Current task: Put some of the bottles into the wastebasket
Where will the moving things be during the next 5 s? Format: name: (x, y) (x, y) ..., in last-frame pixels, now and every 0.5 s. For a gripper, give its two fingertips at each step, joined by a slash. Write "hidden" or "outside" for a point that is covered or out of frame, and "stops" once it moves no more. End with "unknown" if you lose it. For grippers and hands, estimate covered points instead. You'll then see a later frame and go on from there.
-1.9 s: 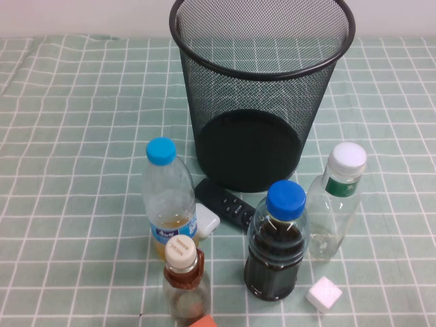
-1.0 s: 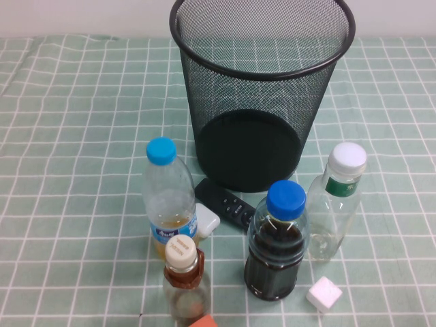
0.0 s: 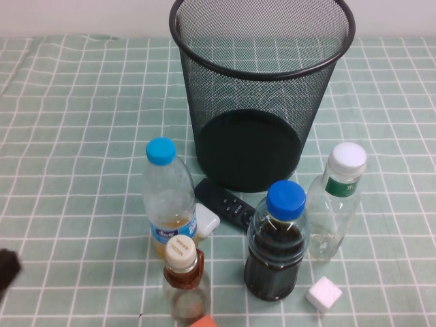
small bottle with brown label and cream cap: (186, 281) (186, 281) (186, 281) (193, 287) (192, 262) (157, 151) (206, 1) (239, 7) (243, 86) (246, 127) (246, 138)
robot's left gripper: (50, 303)/(50, 303) (174, 288)/(176, 290) (208, 259)/(250, 297) (221, 276)/(247, 299) (268, 303)/outside (227, 161)/(254, 185) outside outside (305, 62)/(322, 71) (314, 10)/(332, 18) outside

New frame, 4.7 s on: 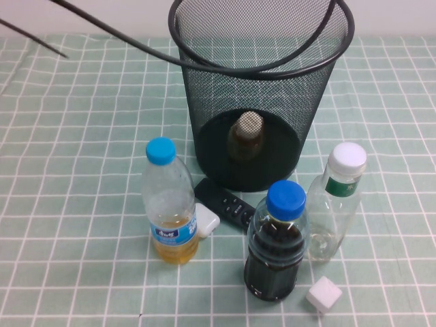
small bottle with brown label and cream cap: (247, 136) (245, 139) (243, 142) (239, 142) stops
clear bottle with green label and white cap: (333, 203) (333, 203) (333, 203) (333, 203) (331, 206) hidden hidden (283, 68) (285, 98) (277, 93) (277, 94)
robot's left gripper: outside outside (131, 195)/(132, 196) (134, 200)/(134, 200) (136, 210)/(136, 210) (133, 222)/(133, 222) (136, 251)/(136, 251) (136, 248)/(136, 248) (120, 241)/(120, 241) (37, 321)/(37, 321) outside
robot's right gripper: outside outside (399, 219)/(428, 190) (350, 172)/(386, 145) (344, 181)/(351, 176) outside outside (273, 28)/(300, 20) outside outside outside

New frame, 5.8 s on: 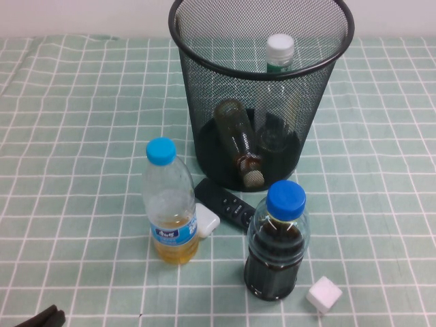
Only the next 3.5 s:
robot's left gripper: outside outside outside outside outside (4, 298)/(4, 298) outside outside

